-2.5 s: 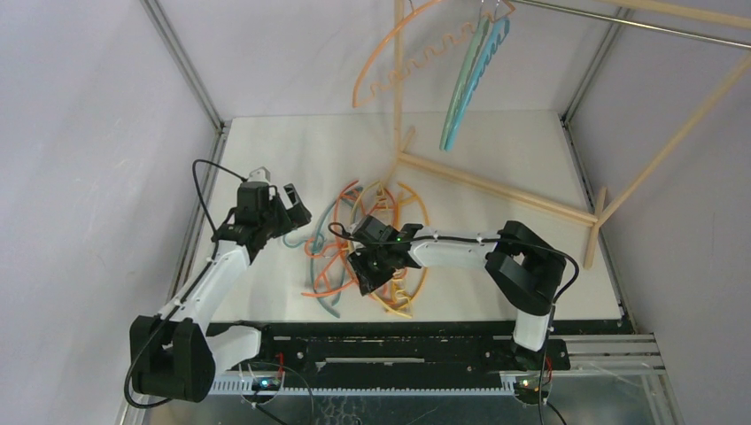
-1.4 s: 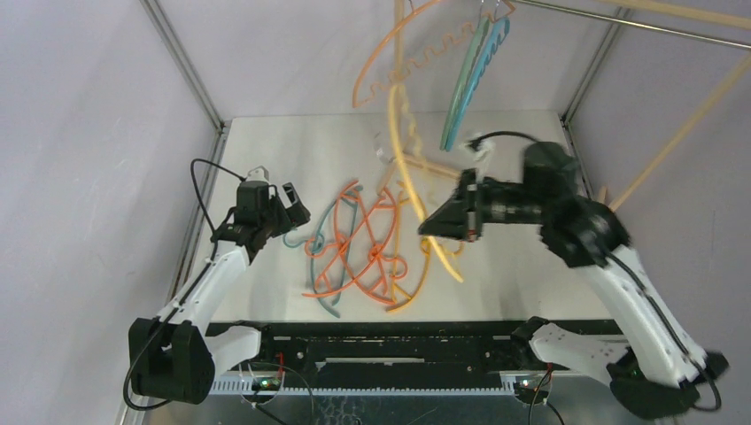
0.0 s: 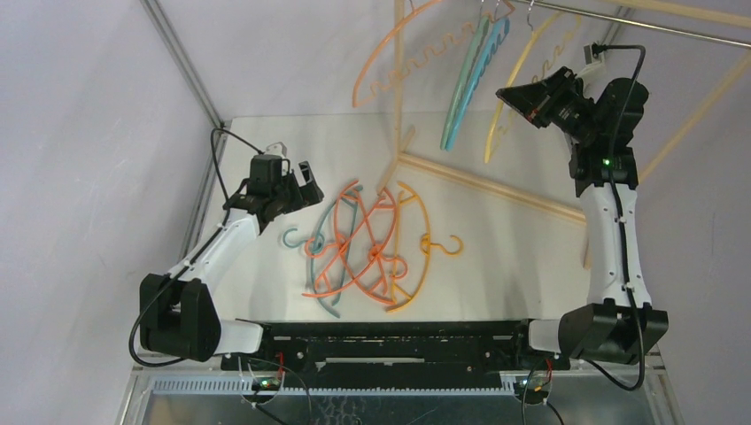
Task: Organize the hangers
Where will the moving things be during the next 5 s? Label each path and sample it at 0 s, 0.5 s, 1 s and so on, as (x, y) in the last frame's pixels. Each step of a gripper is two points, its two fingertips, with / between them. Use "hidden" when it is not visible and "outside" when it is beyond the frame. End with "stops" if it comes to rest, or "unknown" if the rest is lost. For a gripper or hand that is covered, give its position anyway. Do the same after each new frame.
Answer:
pale yellow wavy hanger: (530, 77) (509, 73) (484, 68) (466, 66) (468, 73) stops
teal wavy hanger: (466, 75) (459, 73) (452, 70) (447, 69) (449, 70) (455, 70) stops
blue wavy hanger: (476, 76) (470, 73) (462, 70) (457, 68) (458, 72) stops
robot's left gripper: (293, 204)/(321, 194) (293, 204)/(321, 195) (290, 207)/(319, 197) (289, 211)/(318, 201) (290, 212)/(319, 202) (291, 213)/(319, 204) (297, 213)/(325, 205) (339, 249)/(366, 253) (343, 272)/(368, 278) (354, 276)/(359, 278) (354, 263)/(354, 263)
robot's right gripper: (502, 91)/(502, 91) (505, 82)/(505, 82) (458, 78)/(458, 78) (444, 84)/(451, 89) (472, 91)/(487, 96) (452, 183)/(472, 182) (424, 269)/(446, 263) (441, 240)/(463, 240) (449, 237)/(470, 238) stops

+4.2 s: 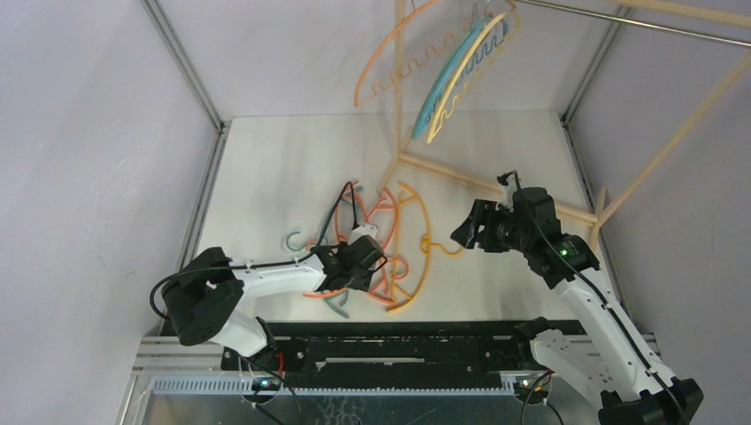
orange plastic hanger: (360, 249) (359, 247) (357, 243) (359, 241) (370, 244) (373, 243) (374, 240) (377, 239) (381, 239) (385, 232) (387, 224)
orange plastic hanger: (353, 244) (361, 248) (360, 248) (360, 247) (366, 253) (367, 252) (367, 250) (372, 256) (375, 260) (373, 263) (379, 264)
robot's left gripper: (349, 274)/(365, 279) (356, 275)/(356, 275) (354, 253)/(354, 253) (357, 261)/(357, 261) (368, 264)/(368, 264) (370, 263)/(370, 263) (370, 258)/(370, 258) (370, 257)/(370, 257) (360, 254)/(377, 264) (355, 249)/(375, 260) (354, 244)/(365, 251)
robot's right gripper: (454, 235)/(474, 236) (456, 236)/(476, 238) (454, 238)/(473, 240) (452, 241)/(471, 243) (447, 238)/(466, 239) (431, 211)/(439, 223) (412, 198)/(418, 208) (403, 201)/(405, 204) (410, 194)/(410, 195) stops

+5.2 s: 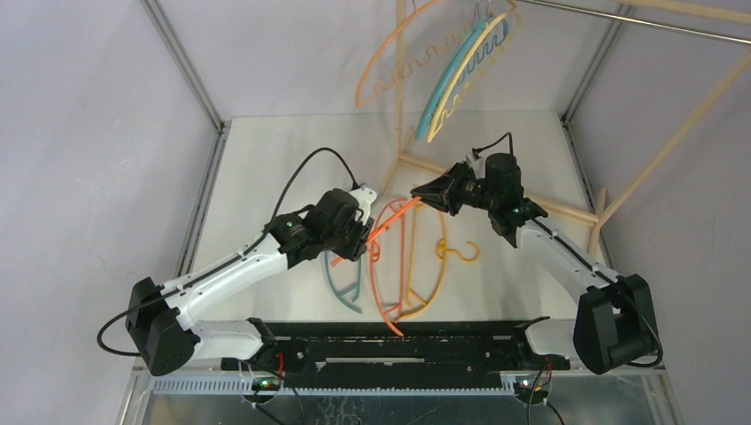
orange plastic hanger: (387, 223) (371, 211) (360, 194) (377, 225) (400, 254) (402, 262) (398, 268) (396, 269) (395, 265) (401, 262) (425, 252)
orange plastic hanger: (387, 262) (393, 262) (352, 262) (345, 262) stops
teal plastic hanger: (341, 247) (341, 247) (324, 245) stops
robot's left gripper: (356, 243)/(364, 248) (363, 245)/(363, 245) (353, 219)/(353, 219) (359, 249)/(359, 249) (379, 286)/(379, 286) (381, 285)/(381, 285) (373, 291)/(373, 291) (373, 289)/(373, 289) (373, 286)/(373, 286) (368, 277)/(368, 277) (340, 206)/(356, 219)
robot's right gripper: (411, 193)/(412, 194) (418, 202)/(420, 207) (437, 229)/(445, 232) (453, 225)/(464, 222) (471, 235)/(488, 218) (450, 250)/(458, 224) (450, 253)/(450, 224) (451, 274)/(448, 243) (438, 265)/(436, 236) (433, 249)/(433, 249) (461, 253)/(461, 253)

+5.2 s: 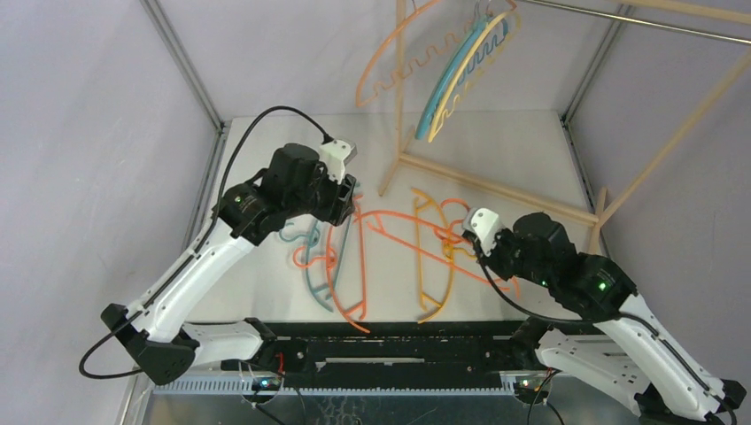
orange plastic hanger: (439, 242) (535, 160) (580, 105) (591, 67) (610, 58) (635, 63) (676, 71) (678, 95) (670, 112) (664, 113) (658, 112)
robot's left gripper: (337, 198)/(353, 207) (335, 214)/(350, 222) (336, 217)/(350, 225) (339, 217)/(353, 225) (341, 211)/(355, 219) (338, 213)/(352, 220) (339, 214)/(352, 221) (338, 213)/(351, 221) (342, 214)/(354, 222) (347, 212)/(359, 220) (350, 216)/(361, 223)
robot's right gripper: (479, 249)/(479, 249) (559, 200)/(559, 200) (587, 119)/(587, 119) (593, 90)/(593, 90) (599, 82)/(599, 82) (626, 101)/(626, 101) (671, 122)/(671, 122) (662, 127)/(675, 134) (612, 133)/(654, 154) (587, 134)/(633, 154) (545, 162)/(591, 175)

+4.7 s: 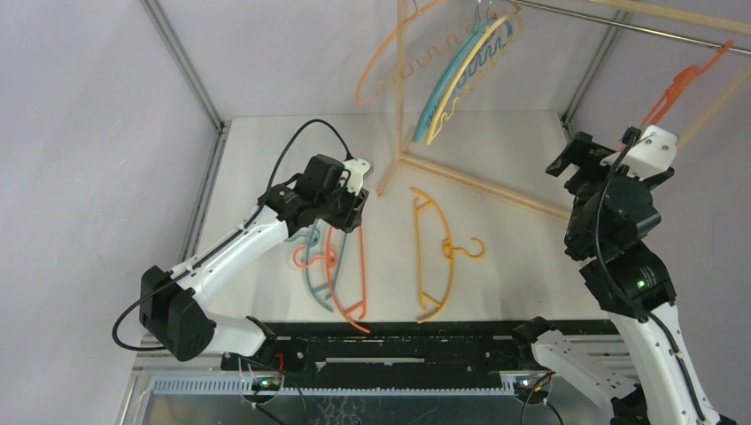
orange plastic hanger: (661, 110) (656, 113) (681, 117) (676, 113) (677, 113) (678, 112) (679, 112) (677, 111) (674, 113) (680, 117) (674, 114)
amber yellow plastic hanger: (438, 252) (438, 252) (438, 252) (438, 252) (438, 252) (436, 251) (435, 250) (441, 248) (449, 246) (467, 239) (454, 234)
robot's left gripper: (348, 214)/(360, 222) (351, 217)/(362, 224) (351, 214)/(362, 220) (346, 230)/(357, 234) (346, 233)/(356, 236) (346, 231)/(356, 233) (346, 231)/(356, 233) (346, 231)/(356, 234) (377, 232)/(385, 234) (379, 232)/(388, 234) (395, 236)/(404, 238)
robot's right gripper: (572, 141)/(619, 159) (536, 171)/(582, 182) (480, 204)/(520, 202) (450, 236)/(479, 234) (451, 275)/(470, 276) (445, 284)/(462, 286) (448, 278)/(454, 280) (454, 279)/(454, 279) (469, 261)/(469, 261) (494, 245)/(494, 245) (480, 239)/(480, 239)

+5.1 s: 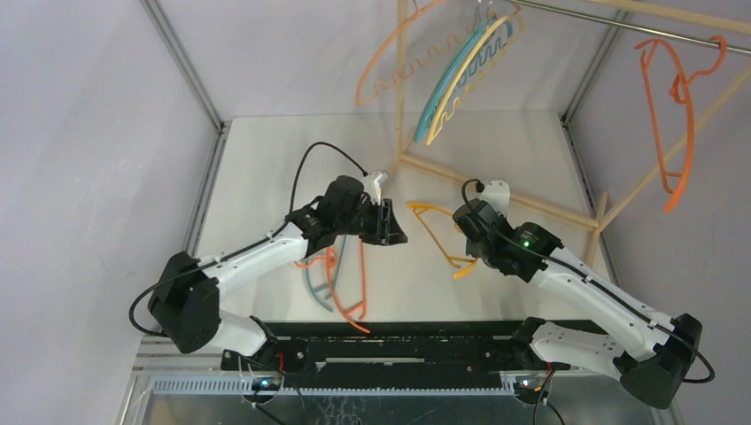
pale yellow wavy hanger: (473, 73) (473, 73) (473, 73) (473, 73) (473, 73) (473, 73) (473, 73) (473, 73) (476, 73) (484, 74) (490, 75)
amber yellow plastic hanger: (452, 234) (452, 233) (449, 232) (448, 230) (452, 222) (454, 199) (454, 186) (457, 184) (469, 187) (489, 194) (523, 173)
robot's left gripper: (398, 237)/(407, 239) (420, 233)/(429, 232) (428, 237)/(439, 236) (440, 237)/(441, 237) (442, 234)/(442, 234) (438, 199)/(438, 199) (436, 194)/(436, 194) (437, 188)/(437, 188) (427, 206)/(432, 205) (376, 223)/(389, 223) (361, 228)/(375, 229)
robot's right gripper: (478, 239)/(478, 239) (475, 237)/(475, 237) (472, 234)/(472, 234) (468, 237)/(468, 237) (477, 234)/(491, 238) (455, 256)/(475, 266) (451, 232)/(462, 241) (440, 226)/(441, 228) (468, 240)/(468, 240) (499, 250)/(499, 250) (521, 230)/(521, 230)

